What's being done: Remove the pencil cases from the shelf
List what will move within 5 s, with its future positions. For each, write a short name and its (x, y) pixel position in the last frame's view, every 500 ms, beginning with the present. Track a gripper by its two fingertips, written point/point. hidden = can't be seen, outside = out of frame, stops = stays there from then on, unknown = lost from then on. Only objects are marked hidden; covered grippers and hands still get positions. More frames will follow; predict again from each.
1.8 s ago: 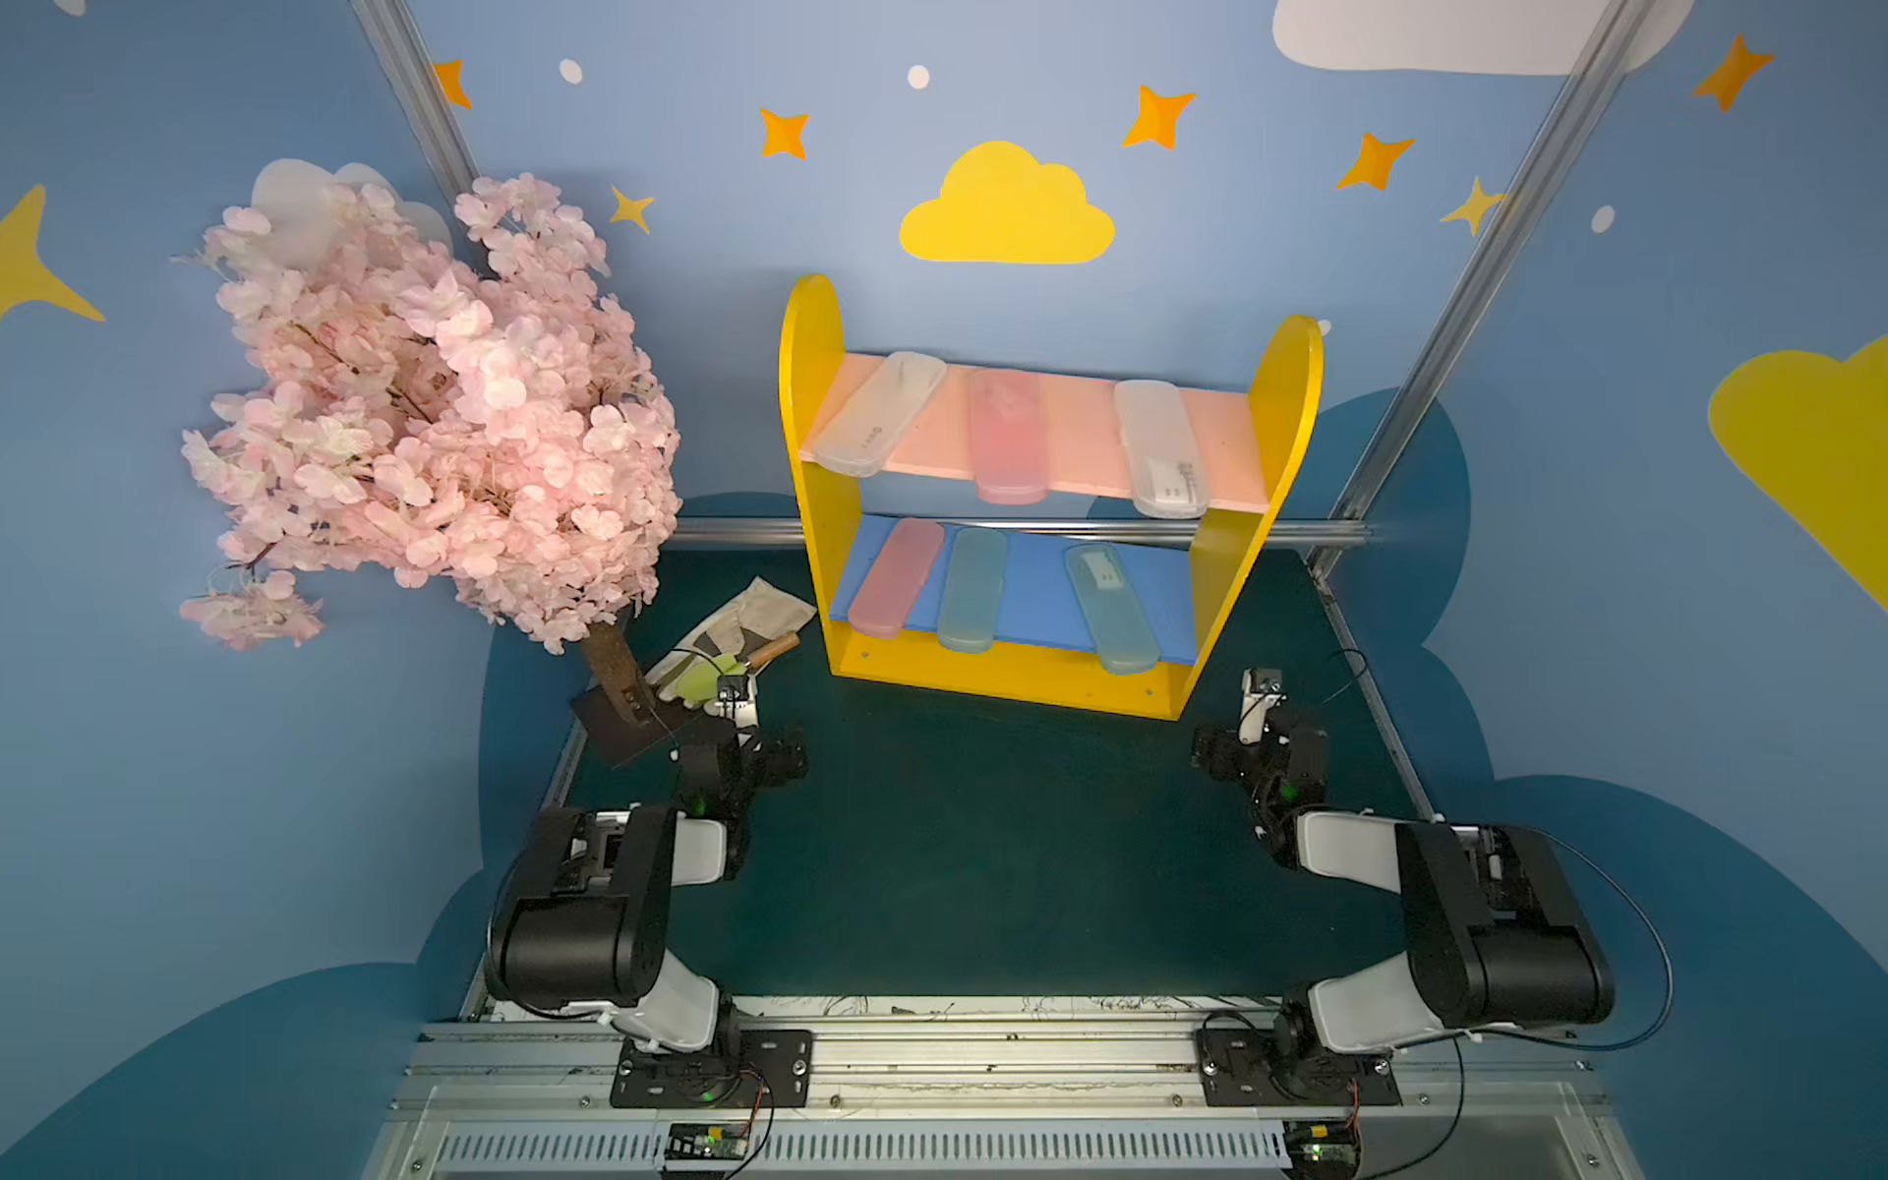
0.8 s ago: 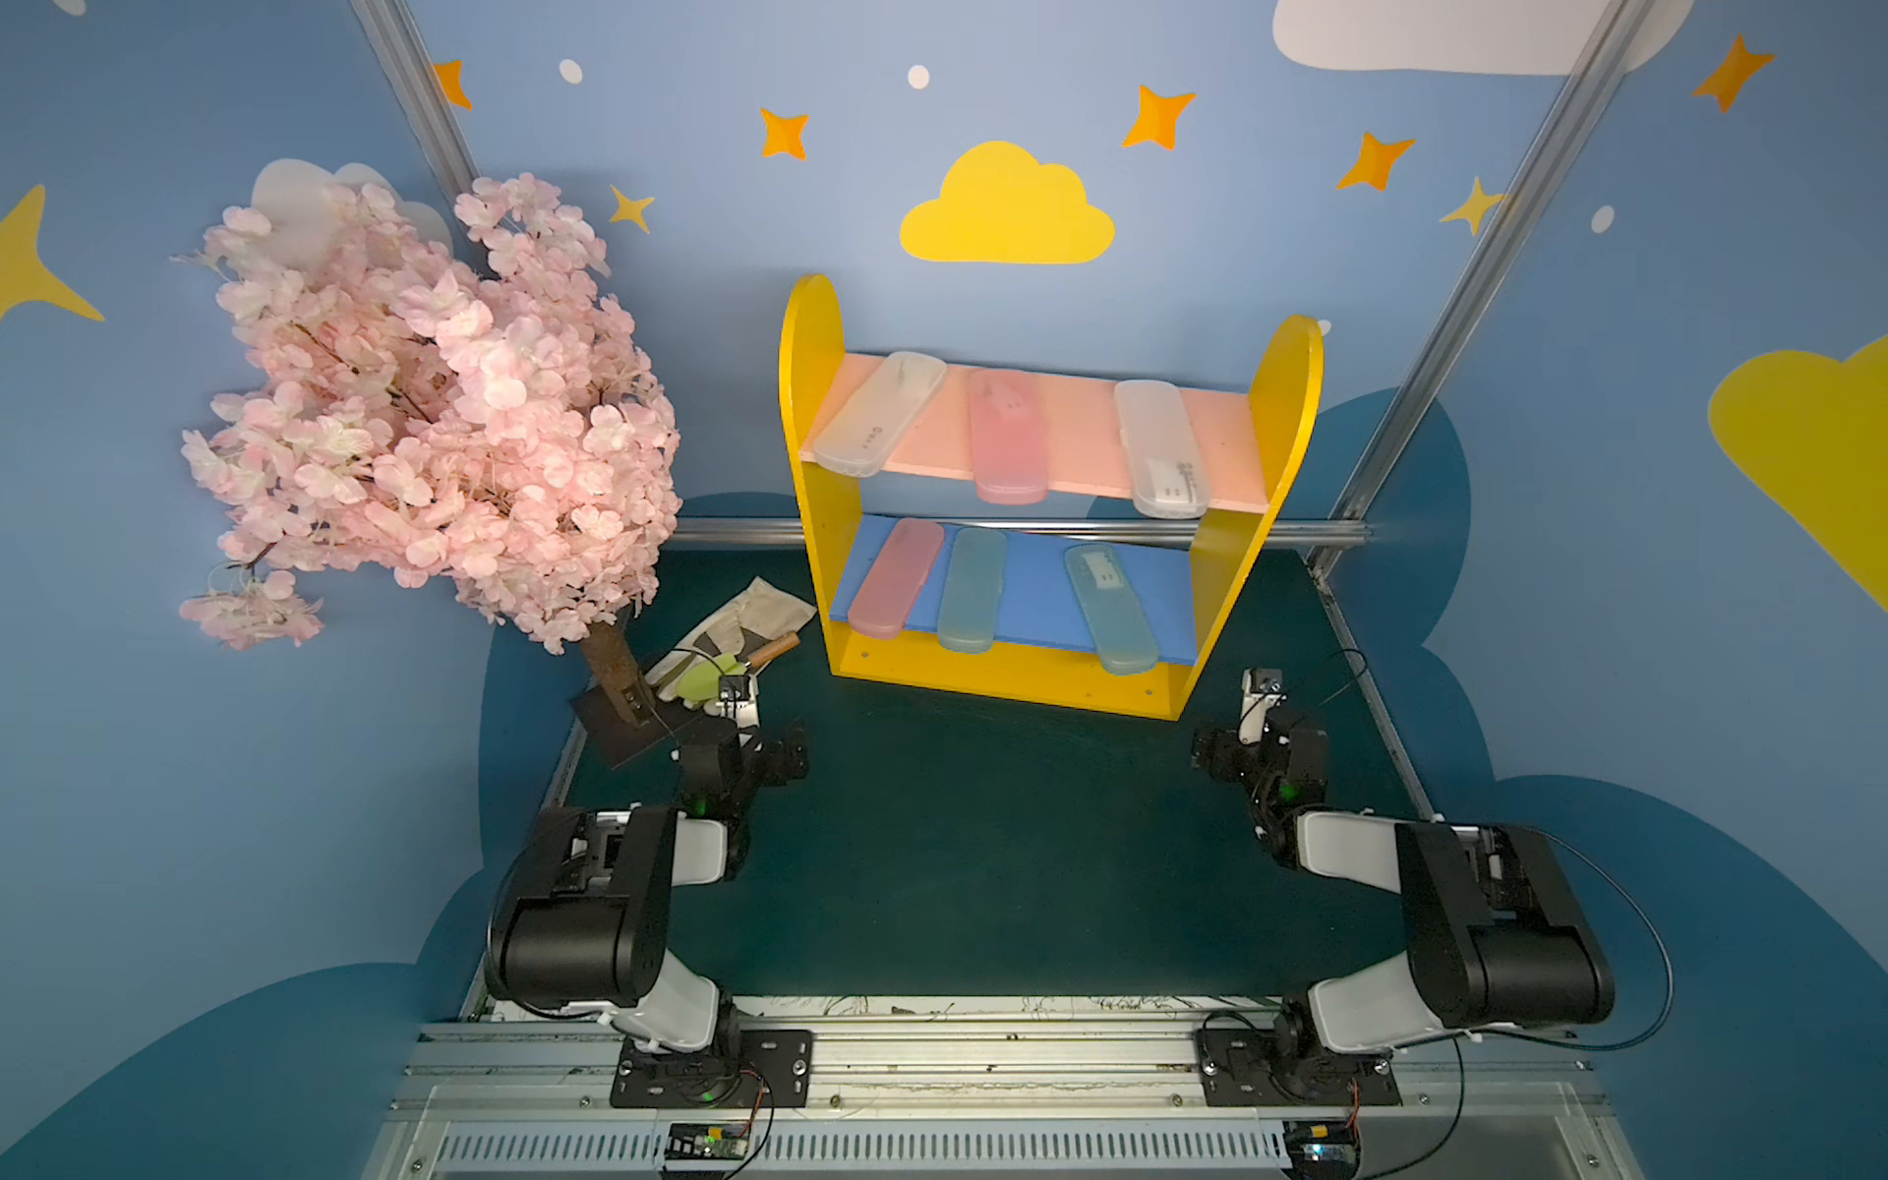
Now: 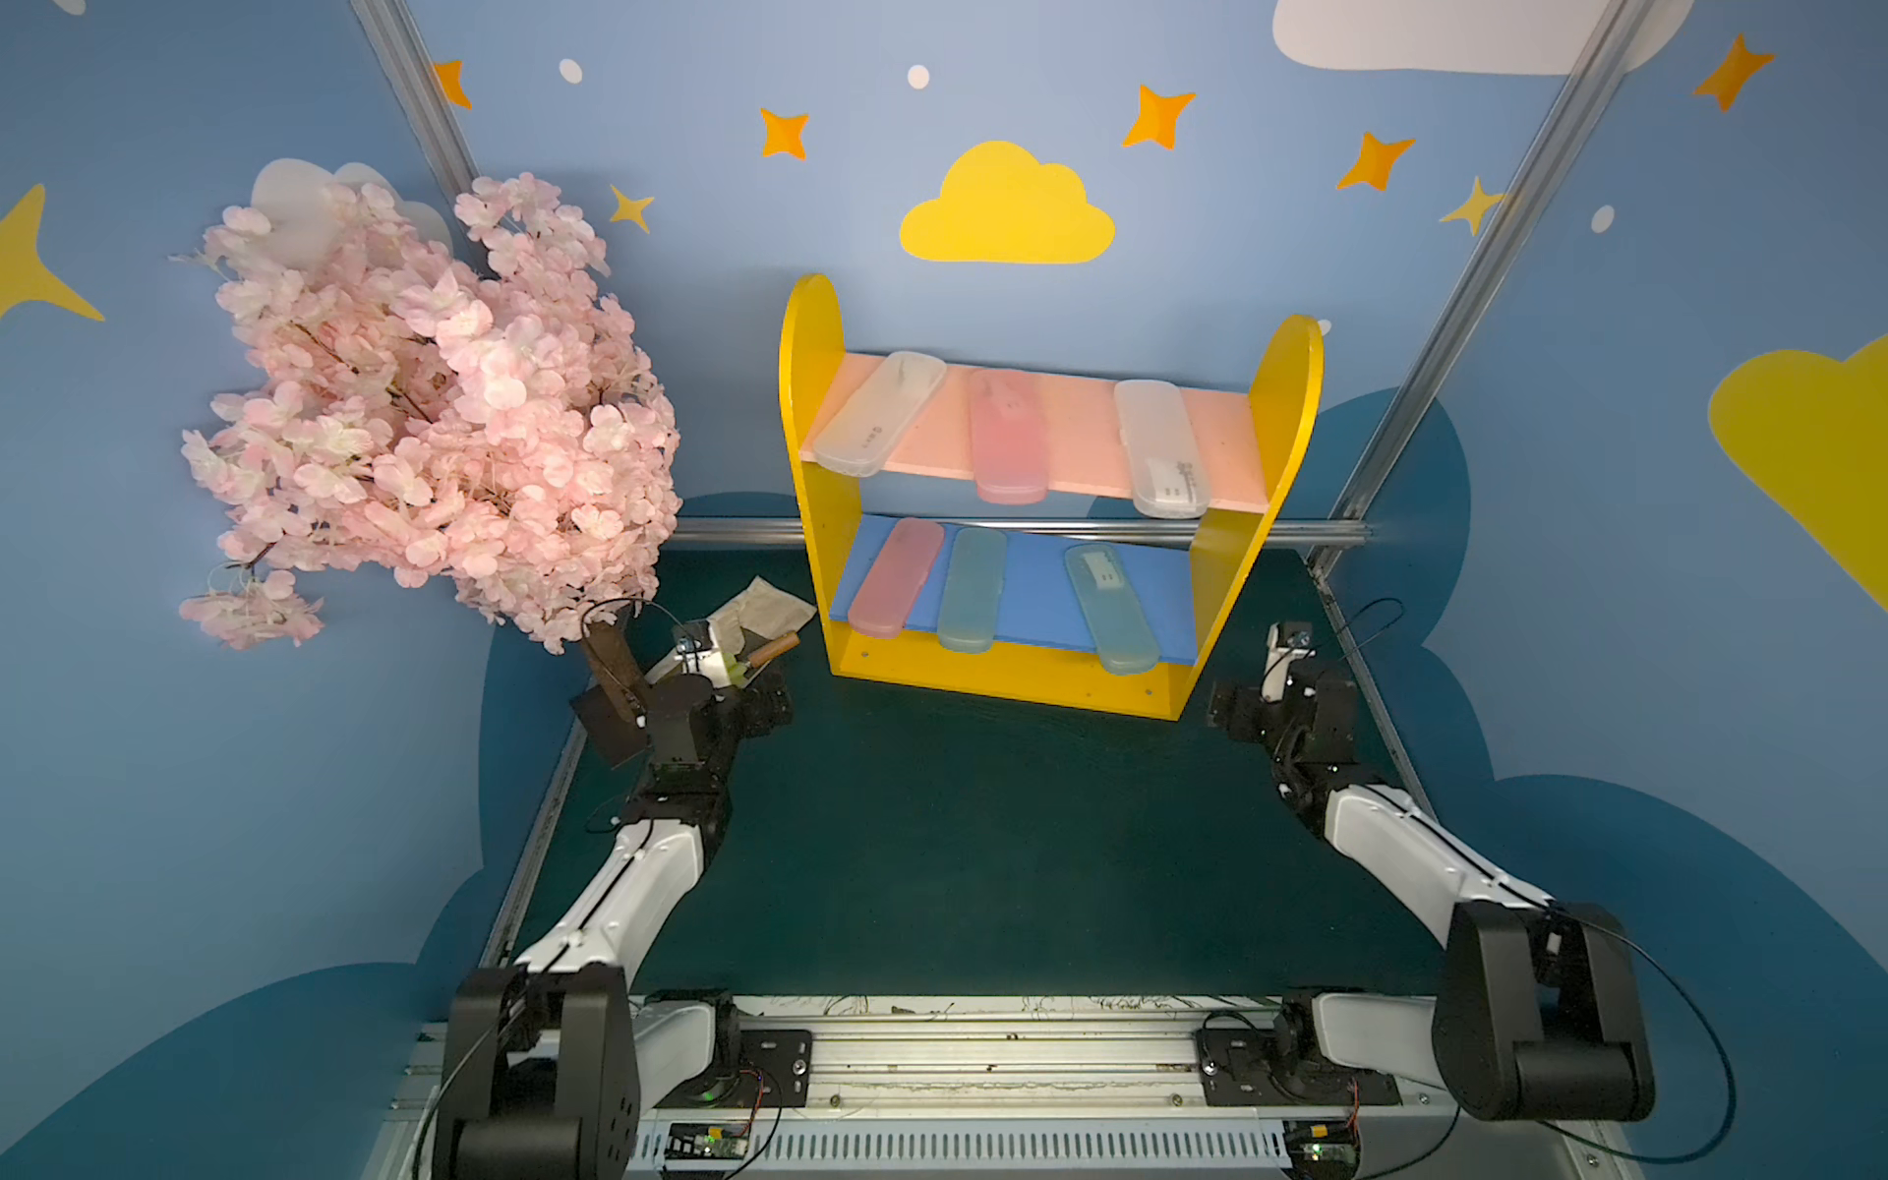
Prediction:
clear pencil case: (876, 413) (876, 413) (876, 413) (876, 413) (876, 413) (876, 413) (876, 413) (880, 413) (882, 411) (891, 422) (877, 477)
left gripper: (779, 678)/(791, 714) (758, 637)/(773, 693) (782, 545)/(785, 610) (809, 472)/(803, 542) (836, 449)/(830, 515) (840, 434)/(834, 494) (847, 434)/(841, 487) (847, 435)/(843, 477) (848, 435)/(844, 464) (855, 451)/(849, 475) (834, 523)/(831, 545)
right gripper: (1215, 690)/(1212, 723) (1218, 667)/(1212, 711) (1179, 692)/(1184, 738) (1153, 710)/(1164, 758) (1161, 708)/(1170, 758) (1166, 709)/(1175, 759) (1168, 711)/(1177, 761) (1170, 709)/(1179, 761) (1171, 708)/(1180, 761) (1169, 712)/(1178, 763) (1152, 710)/(1170, 764)

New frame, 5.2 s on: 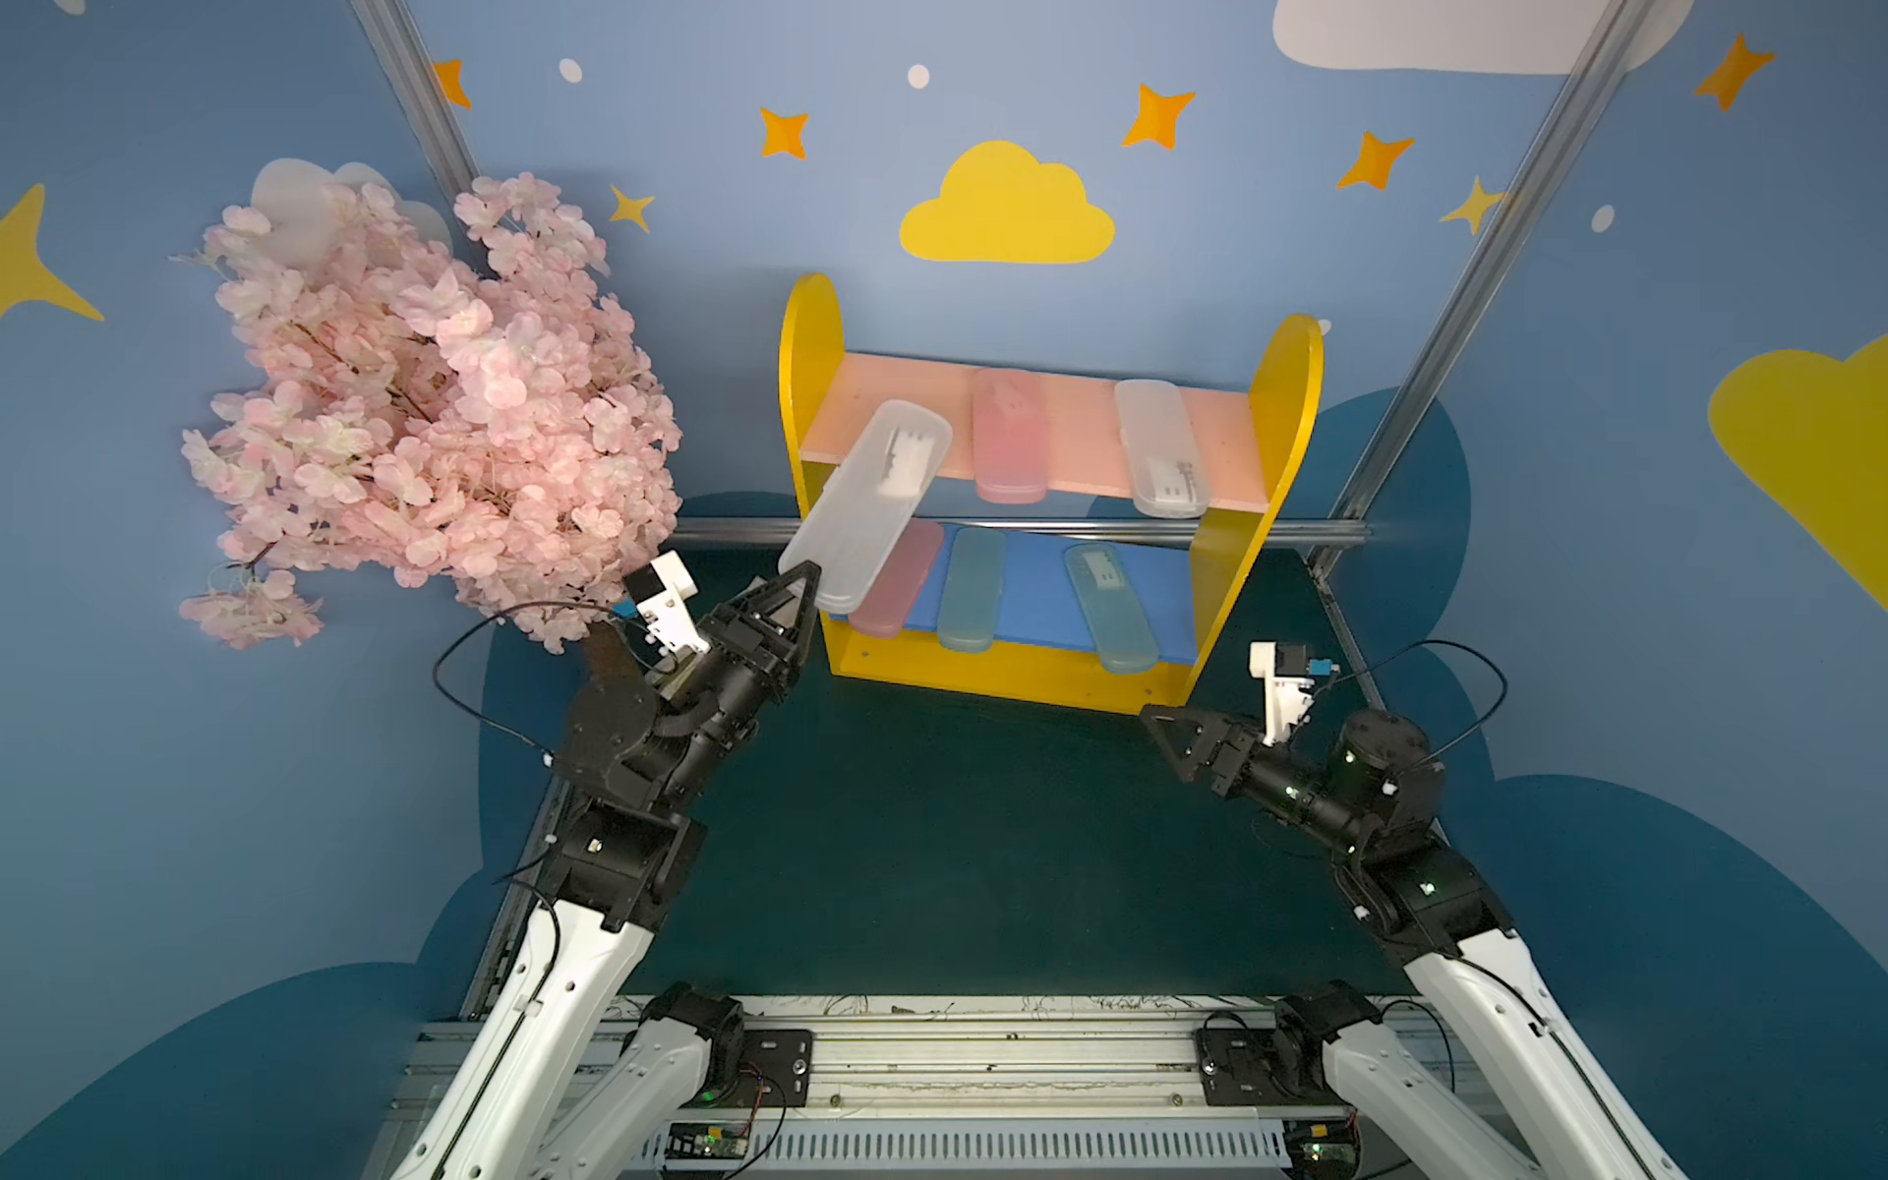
clear pencil case: (864, 507) (941, 596) (997, 622) (1009, 622) (1012, 623) (1012, 639) (965, 755) (875, 816) (826, 809) (813, 811) (811, 814)
left gripper: (817, 563)/(817, 584) (888, 649)/(882, 667) (935, 676)/(926, 693) (944, 678)/(935, 696) (946, 679)/(937, 698) (927, 683)/(921, 722) (847, 714)/(838, 796) (822, 745)/(819, 824) (806, 759)/(803, 839) (808, 765)/(805, 845) (840, 748)/(835, 827)
right gripper: (1142, 708)/(1165, 764) (1047, 714)/(1080, 761) (1012, 676)/(1041, 729) (1027, 640)/(1047, 684) (1018, 626)/(1029, 653) (1012, 645)/(1023, 668) (965, 758)/(976, 776) (875, 813)/(887, 825) (824, 802)/(835, 814) (812, 798)/(824, 814) (847, 788)/(859, 813)

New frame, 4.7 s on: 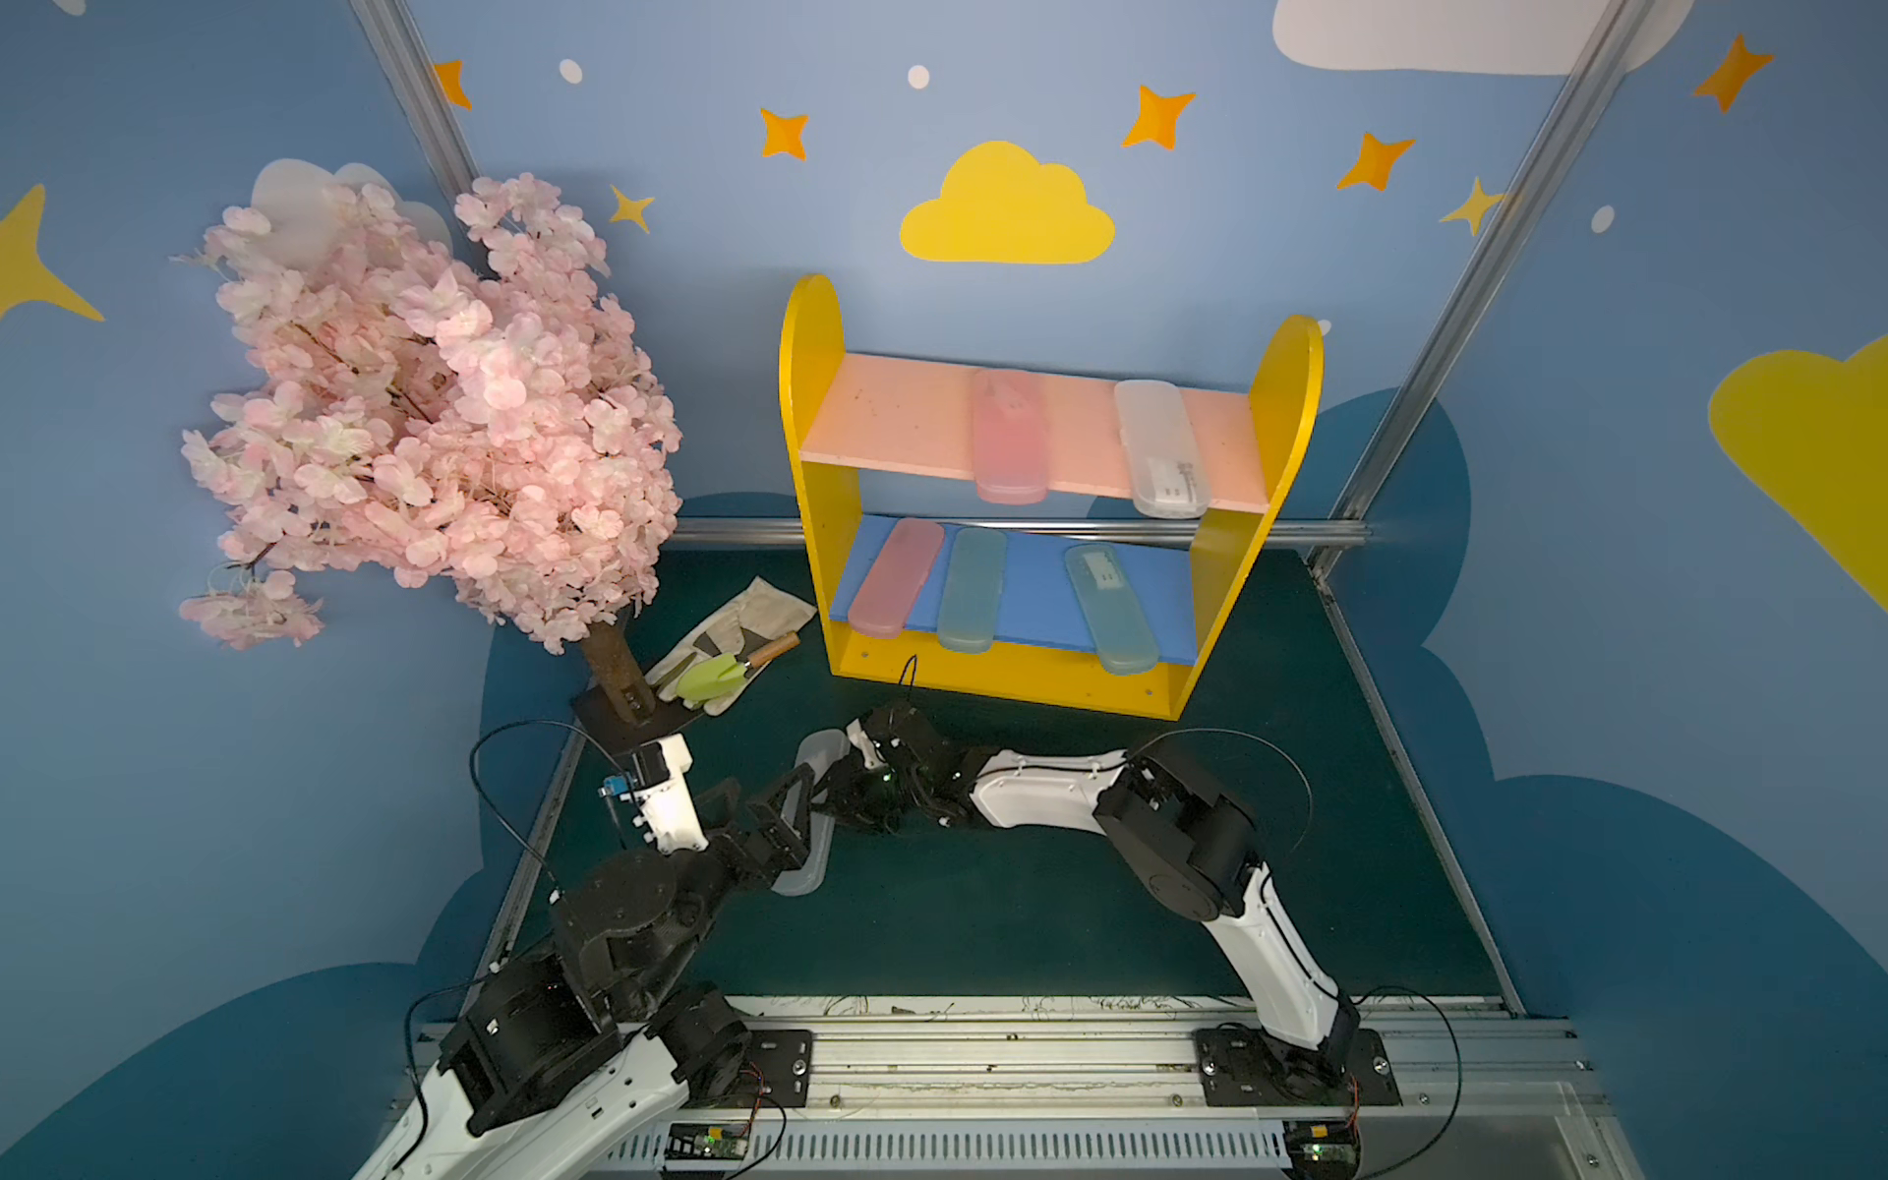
pink pencil case: (1009, 437) (1009, 437) (1009, 437) (1009, 437) (1009, 437) (1009, 437) (1011, 437) (1008, 438) (986, 496) (958, 601) (958, 661)
left gripper: (808, 767)/(805, 847) (856, 739)/(850, 817) (906, 664)/(893, 737) (955, 548)/(936, 614) (991, 466)/(969, 528) (1004, 453)/(983, 509) (1009, 458)/(994, 494) (1004, 471)/(994, 493) (973, 542)/(964, 563) (933, 662)/(924, 681) (922, 731)/(913, 748)
right gripper: (808, 796)/(820, 814) (867, 784)/(878, 812) (948, 782)/(964, 825) (1049, 789)/(1073, 849) (1109, 791)/(1139, 864) (1115, 788)/(1144, 864) (1120, 788)/(1149, 864) (1123, 789)/(1152, 866) (1108, 789)/(1142, 864) (1076, 766)/(1117, 838) (1038, 730)/(1081, 795)

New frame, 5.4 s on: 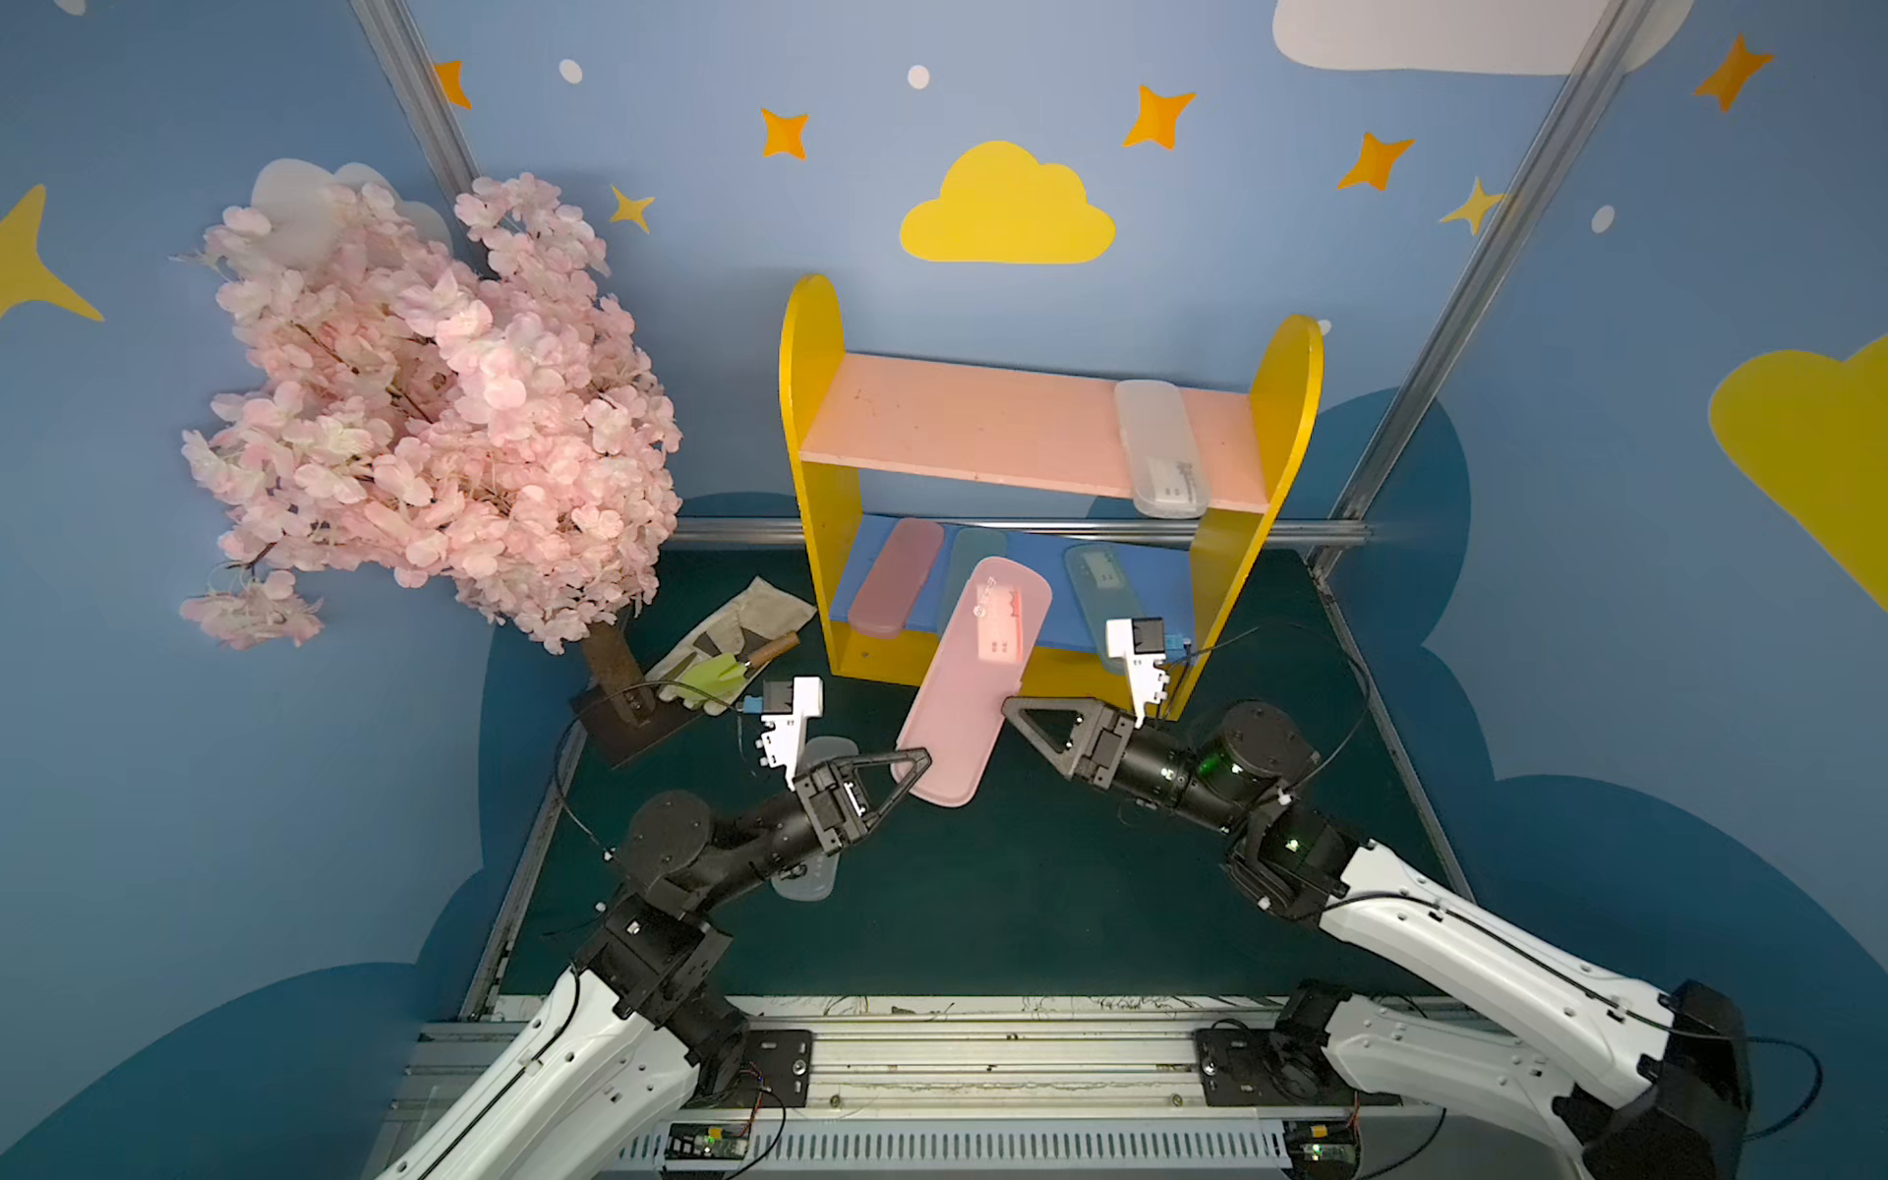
pink pencil case: (971, 681) (979, 681) (974, 694) (968, 762) (924, 824) (886, 816) stops
left gripper: (929, 755)/(920, 770) (935, 755)/(926, 773) (916, 753)/(903, 788) (857, 761)/(840, 827) (834, 775)/(819, 846) (818, 783)/(804, 857) (812, 785)/(800, 858) (813, 785)/(801, 858) (835, 771)/(821, 845) (903, 697)/(882, 766) (992, 604)/(965, 669)
right gripper: (1003, 702)/(1044, 758) (982, 681)/(997, 708) (976, 694)/(990, 716) (963, 759)/(975, 773) (916, 818)/(927, 830) (882, 806)/(893, 818) (872, 804)/(884, 816) (870, 802)/(884, 817) (887, 796)/(906, 817) (959, 784)/(979, 817) (1050, 777)/(1069, 825)

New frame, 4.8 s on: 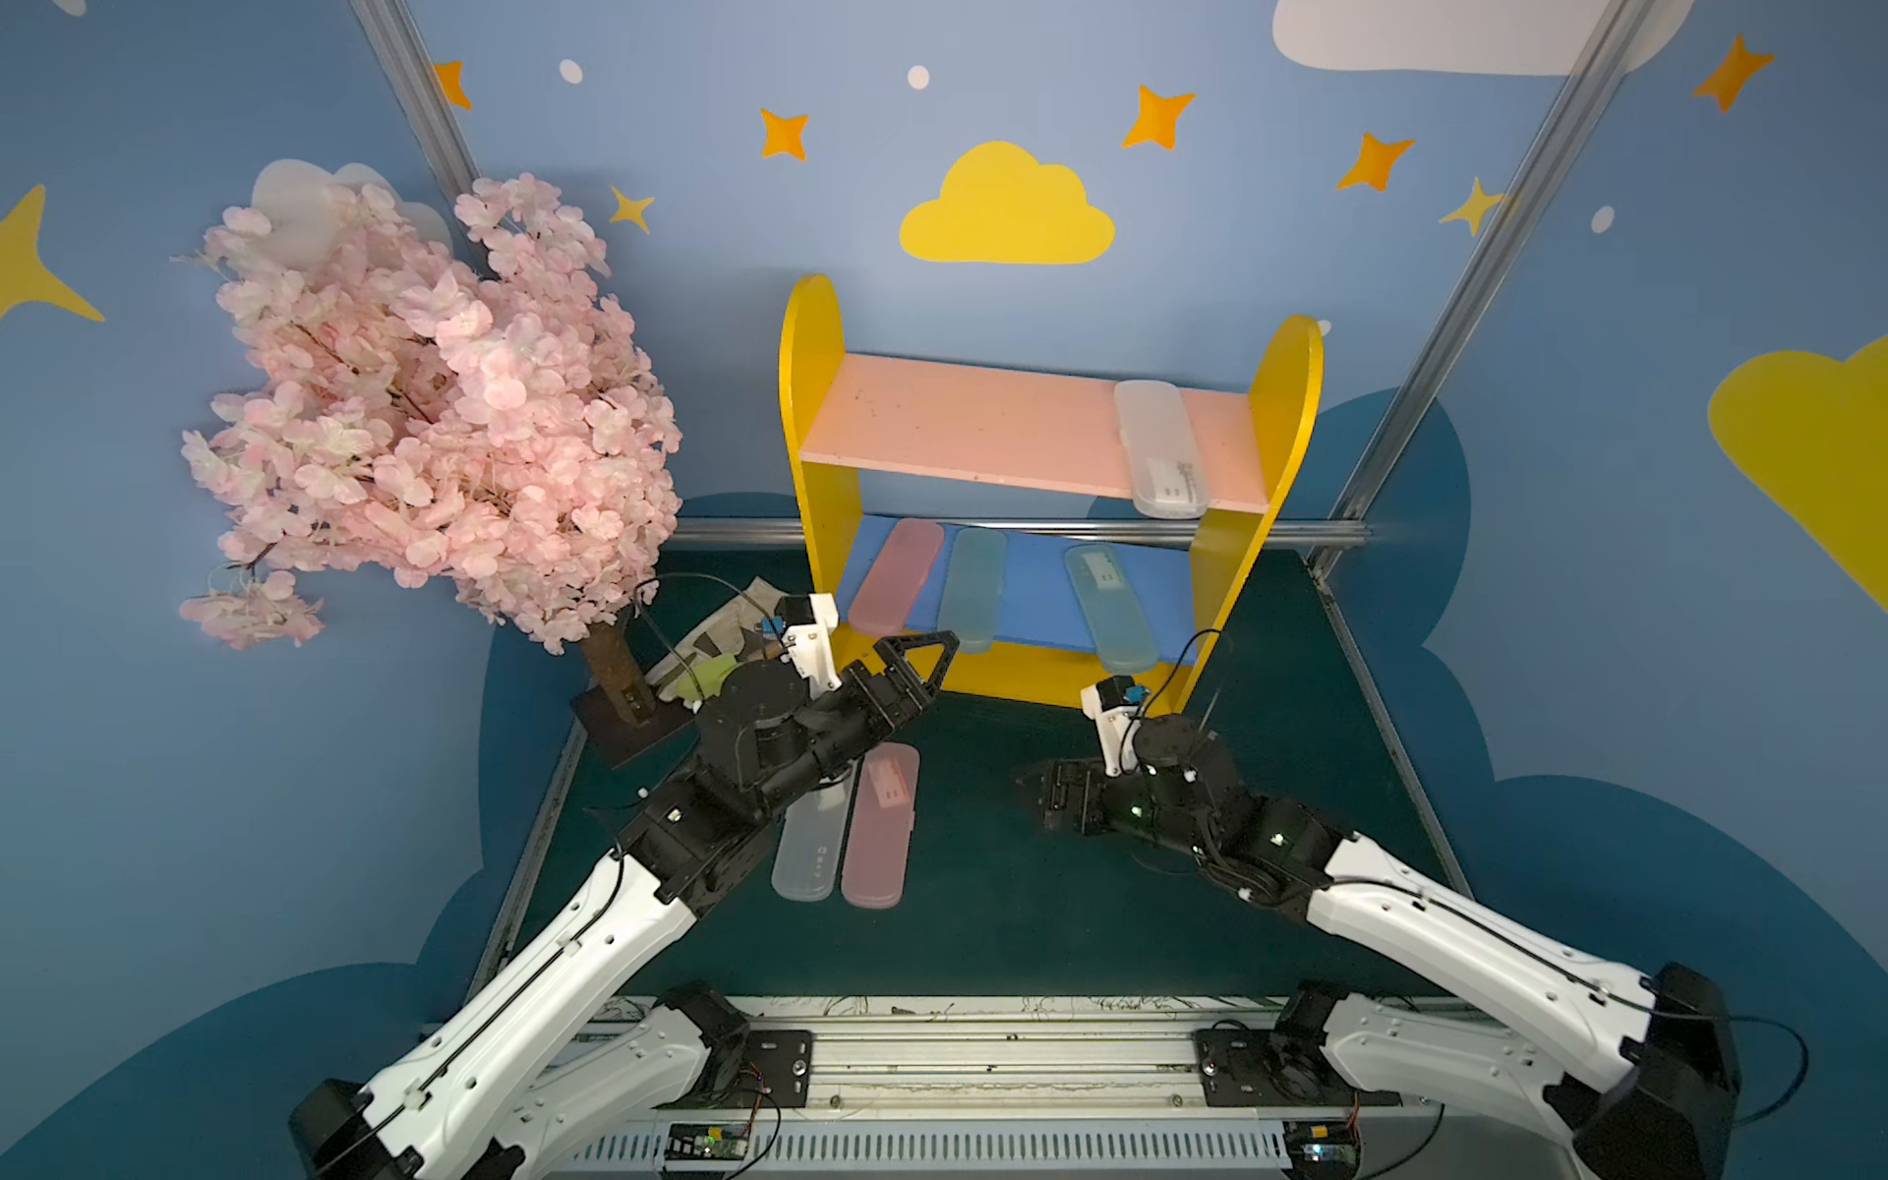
clear pencil case with label: (1159, 448) (1159, 448) (1159, 448) (1159, 448) (1163, 445) (1167, 443) (1177, 436) (1145, 484) (1024, 587) (996, 646) (994, 659)
left gripper: (953, 637)/(926, 702) (1051, 554)/(1022, 619) (1135, 485)/(1105, 546) (1163, 473)/(1135, 527) (1180, 467)/(1157, 510) (1180, 475)/(1163, 502) (1184, 478)/(1170, 501) (1133, 540)/(1121, 560) (1009, 658)/(997, 678) (966, 730)/(957, 748) (957, 746)/(948, 766)
right gripper: (1015, 776)/(1035, 817) (1103, 778)/(1120, 837) (1166, 779)/(1183, 854) (1190, 786)/(1204, 862) (1204, 791)/(1216, 868) (1212, 795)/(1224, 872) (1215, 796)/(1227, 873) (1189, 796)/(1209, 876) (1106, 776)/(1145, 855) (1047, 719)/(1095, 789) (1019, 679)/(1058, 732)

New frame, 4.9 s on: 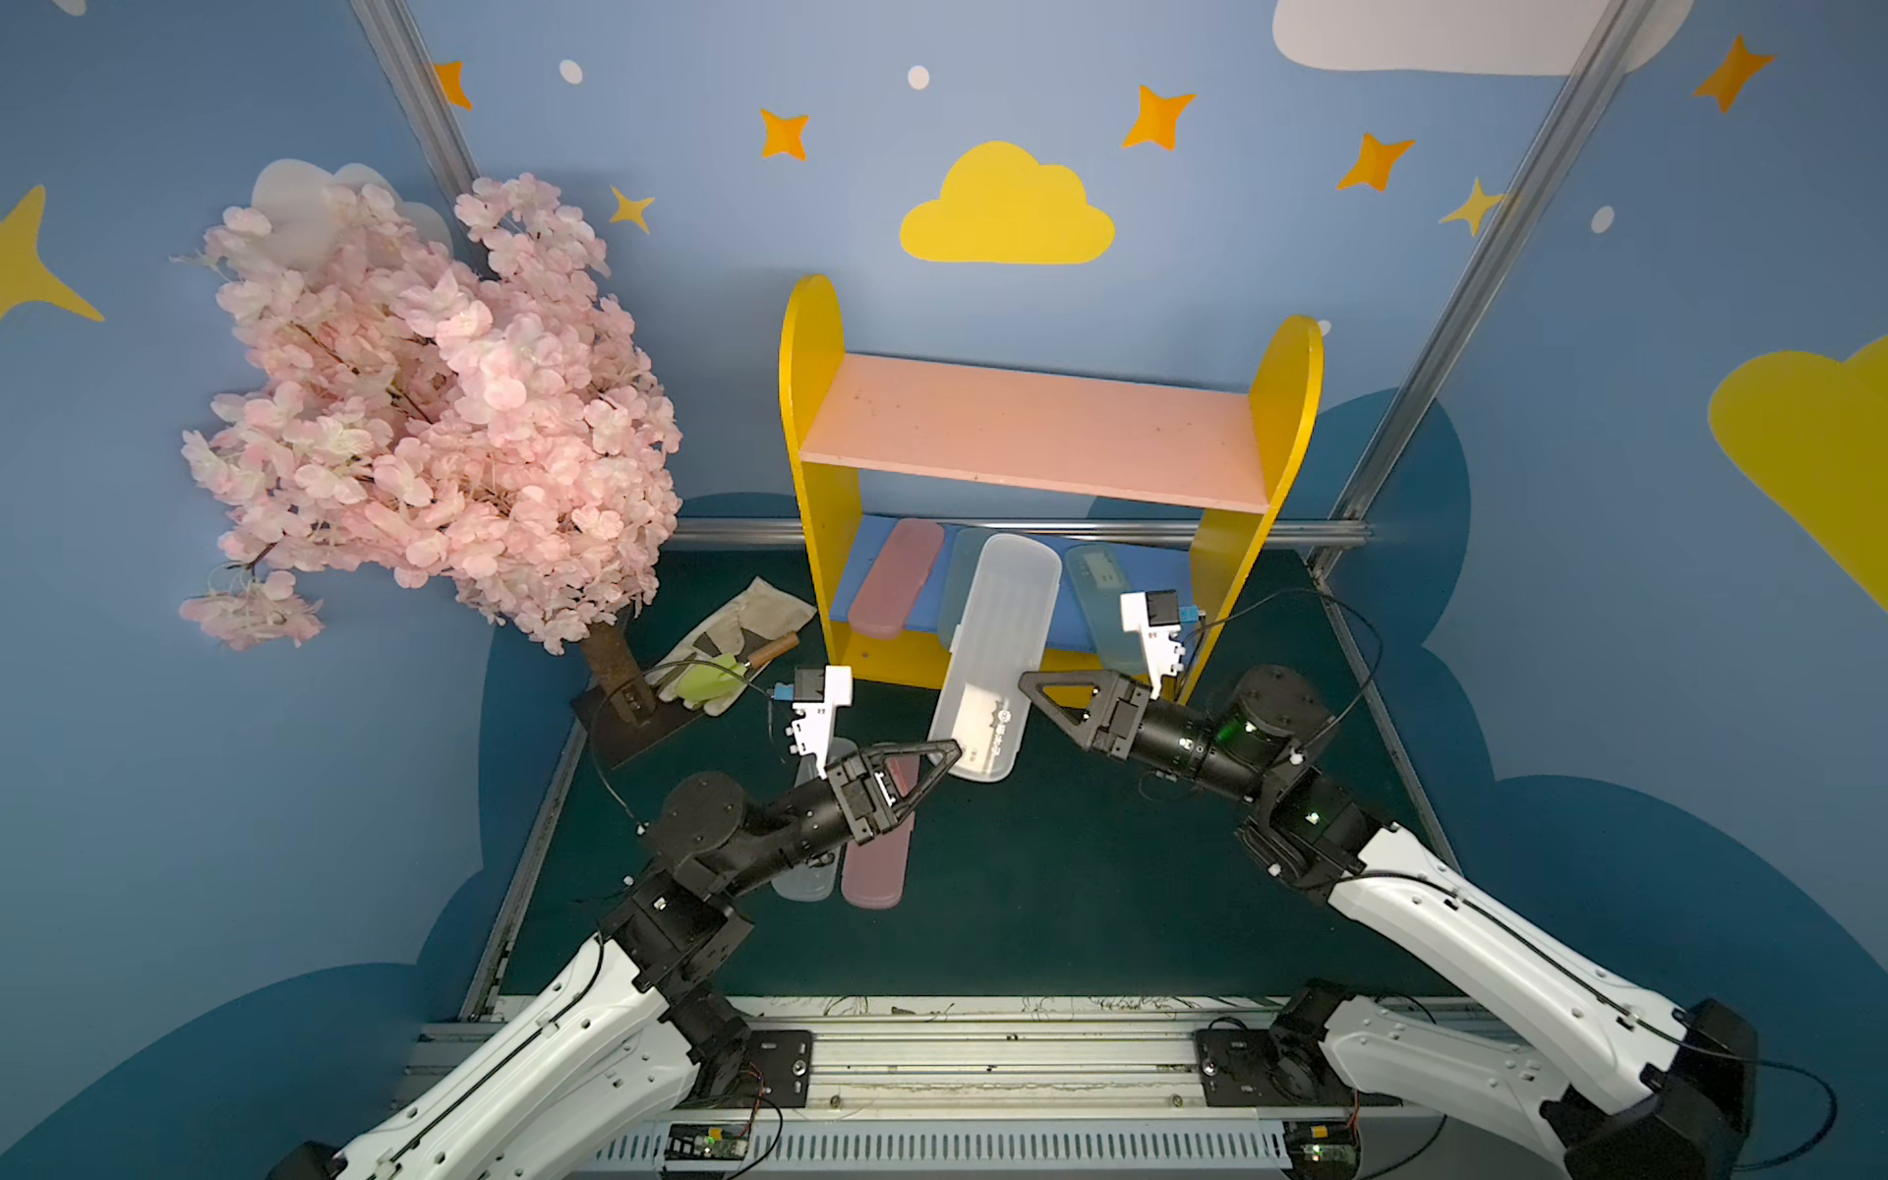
clear pencil case with label: (994, 658) (994, 666) (994, 674) (993, 727) (973, 766) (952, 805) (942, 822) stops
left gripper: (959, 746)/(950, 764) (952, 746)/(939, 773) (945, 746)/(928, 783) (895, 756)/(872, 822) (880, 768)/(859, 836) (865, 780)/(846, 850) (857, 785)/(839, 855) (855, 785)/(838, 855) (864, 778)/(848, 847) (855, 735)/(851, 796) (853, 672)/(837, 735)
right gripper: (1021, 678)/(1062, 735) (1011, 680)/(1041, 720) (1002, 681)/(1019, 705) (996, 729)/(1008, 746) (974, 764)/(986, 779) (953, 800)/(964, 813) (942, 814)/(954, 826) (941, 814)/(960, 833) (953, 809)/(977, 834) (999, 792)/(1010, 834) (1045, 806)/(1053, 855)

